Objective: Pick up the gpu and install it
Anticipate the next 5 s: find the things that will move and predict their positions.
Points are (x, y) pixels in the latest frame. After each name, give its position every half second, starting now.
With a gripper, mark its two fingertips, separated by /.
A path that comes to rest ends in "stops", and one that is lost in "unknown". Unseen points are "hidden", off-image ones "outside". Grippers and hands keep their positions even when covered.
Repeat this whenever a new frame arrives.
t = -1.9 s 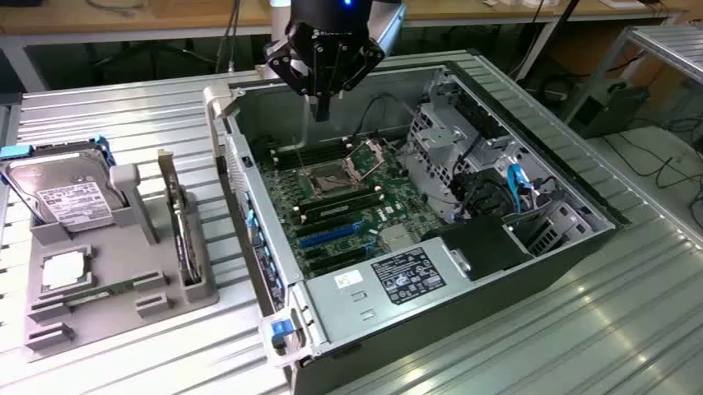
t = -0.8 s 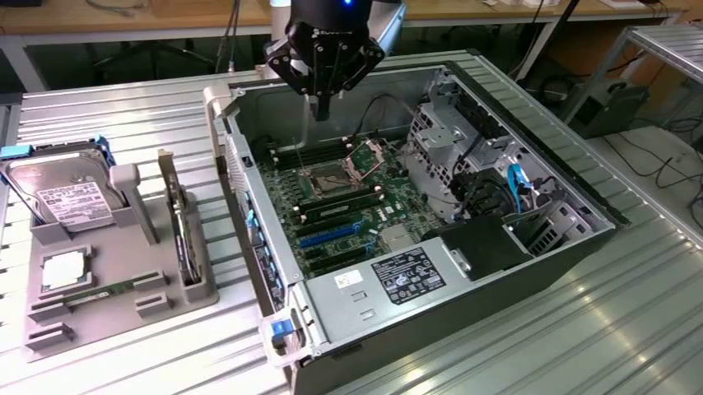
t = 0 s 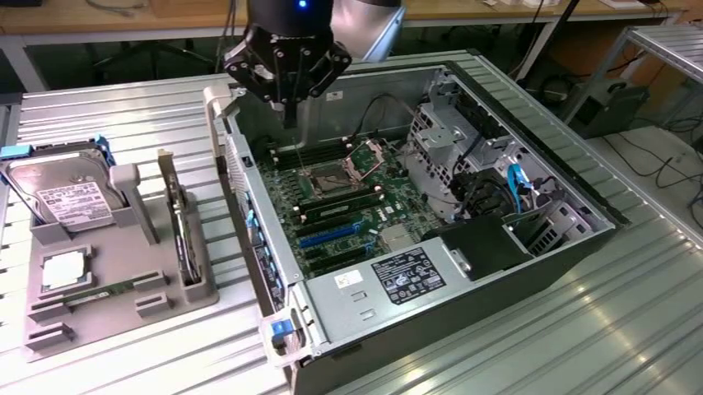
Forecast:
gripper: (289, 123)/(289, 123) (262, 132)/(261, 132) (233, 144)/(232, 144) (209, 156)/(208, 156) (188, 167)/(187, 167) (172, 177)/(171, 177) (171, 178)/(171, 178) (171, 178)/(171, 178) (171, 178)/(170, 178) (185, 177)/(156, 182) (184, 187)/(152, 193)

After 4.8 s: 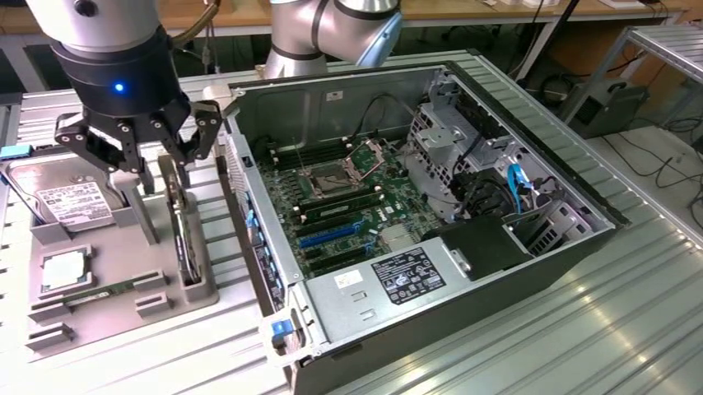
gripper: (185, 184)/(153, 189) (183, 192)/(152, 197) (185, 200)/(154, 206) (187, 206)/(157, 211) (188, 211)/(159, 217) (190, 216)/(161, 222) (191, 221)/(163, 227) (192, 224)/(164, 230) (193, 226)/(166, 231) (194, 229)/(167, 235) (194, 233)/(167, 238)

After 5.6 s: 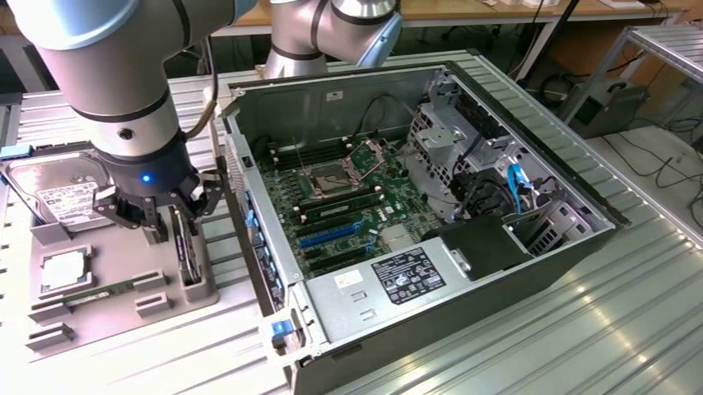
graphics card: (181, 225) (181, 225) (181, 225) (180, 225) (180, 224) (179, 222) (179, 220) (178, 219) (174, 209) (169, 195) (164, 180)
gripper: (194, 232)/(167, 238) (194, 232)/(167, 237) (190, 233)/(171, 236) (187, 233)/(174, 236) (186, 233)/(173, 236) (186, 233)/(173, 236) (186, 232)/(173, 235) (185, 227)/(171, 231) (182, 220)/(168, 223) (179, 209)/(164, 213) (173, 190)/(158, 194)

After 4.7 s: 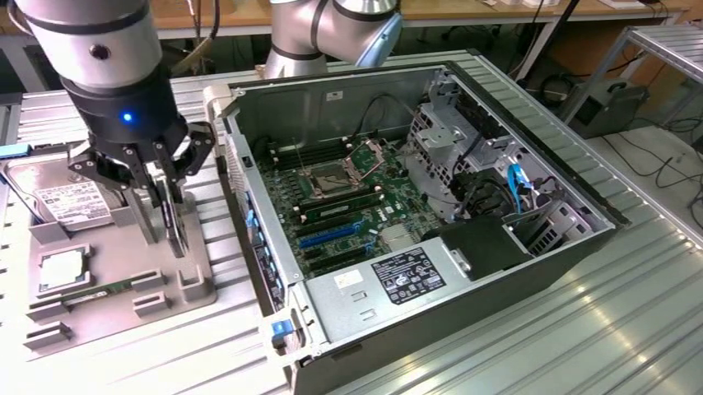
graphics card: (166, 188) (163, 174) (160, 160) (164, 145) (174, 134) (204, 134) (233, 134) (263, 134) (292, 133) (310, 134) (332, 138)
gripper: (176, 200)/(161, 204) (172, 185)/(156, 188) (169, 172)/(152, 175) (169, 158)/(152, 161) (183, 145)/(165, 148) (208, 129)/(189, 133) (240, 124)/(222, 127) (268, 121)/(251, 124) (295, 119)/(279, 122) (316, 121)/(301, 124) (335, 125)/(321, 128)

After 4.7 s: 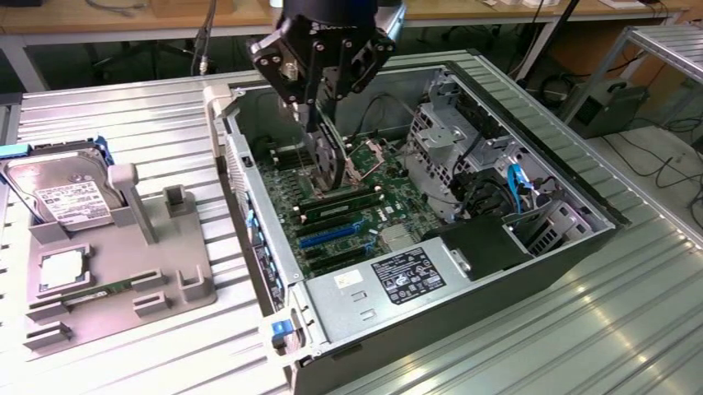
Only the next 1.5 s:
graphics card: (319, 135) (341, 140) (358, 143) (371, 146)
gripper: (324, 123)/(309, 126) (343, 127)/(330, 130) (361, 130)/(348, 133) (377, 132)/(365, 135)

